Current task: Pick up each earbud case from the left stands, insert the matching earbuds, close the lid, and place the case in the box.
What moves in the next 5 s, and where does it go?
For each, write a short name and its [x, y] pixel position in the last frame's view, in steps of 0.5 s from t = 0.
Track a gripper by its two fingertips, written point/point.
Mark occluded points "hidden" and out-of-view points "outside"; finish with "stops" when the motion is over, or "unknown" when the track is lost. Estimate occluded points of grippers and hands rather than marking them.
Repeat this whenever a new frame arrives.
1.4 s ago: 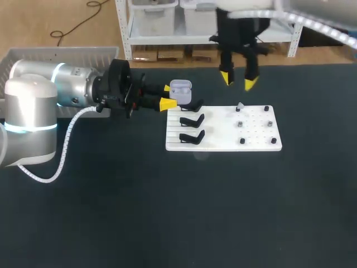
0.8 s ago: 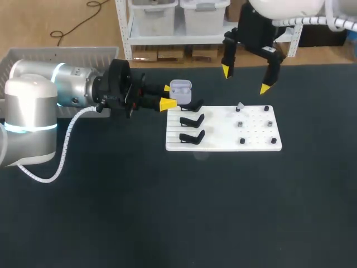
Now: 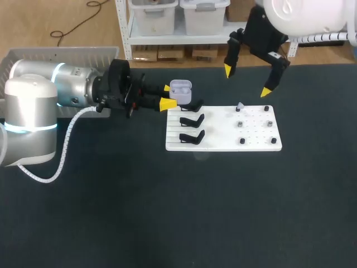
robot's right gripper: [232, 78]/[262, 97] [237, 71]/[270, 84] [240, 89]/[275, 93] [233, 96]/[267, 100] [233, 96]/[267, 100] [230, 94]/[262, 100] [238, 102]/[252, 105] [237, 103]/[249, 105] [237, 106]/[249, 108] [237, 107]/[246, 109] [237, 107]/[246, 109]

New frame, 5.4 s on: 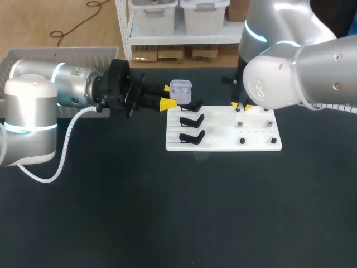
lavender earbud: [240, 106] [239, 106] [247, 85] [249, 58] [223, 58] [213, 60] [213, 64] [202, 66] [190, 68] [185, 73] [181, 78]
robot's right gripper: [237, 108]/[244, 109] [238, 107]/[243, 108] [244, 86]/[250, 86] [245, 60]/[251, 59] [218, 58]/[224, 57] [208, 66]/[214, 64] [209, 67]/[216, 66] [196, 56]/[203, 54] [187, 70]/[194, 68] [177, 71]/[184, 70] [179, 83]/[186, 82]

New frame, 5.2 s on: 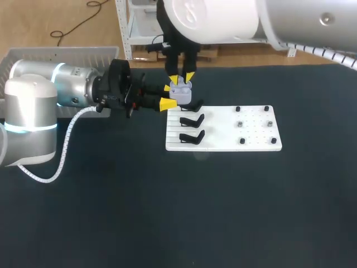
lavender earbud: [180, 80] [177, 82] [176, 84] [176, 86] [176, 86] [175, 86] [175, 88] stops
robot's right gripper: [178, 83]/[185, 82] [174, 84]/[181, 82] [173, 86]/[180, 84] [173, 88]/[180, 87] [173, 87]/[180, 86] [173, 88]/[179, 87] [172, 89]/[178, 88] [162, 89]/[182, 85] [166, 60]/[205, 57] [178, 68]/[216, 68] [182, 72]/[219, 72]

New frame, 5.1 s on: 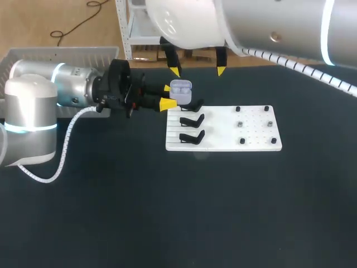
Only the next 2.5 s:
lavender earbud case: [181, 93] [181, 93] [181, 95] [181, 95] [170, 81] [141, 60]
robot's left gripper: [178, 95]/[176, 102] [178, 95]/[176, 102] [178, 95]/[176, 102] [178, 95]/[176, 102] [174, 88]/[173, 94] [142, 64]/[142, 70]
robot's right gripper: [182, 75]/[219, 74] [184, 81]/[220, 81] [185, 86]/[221, 87] [176, 51]/[217, 51] [190, 62]/[230, 57] [199, 64]/[231, 62]

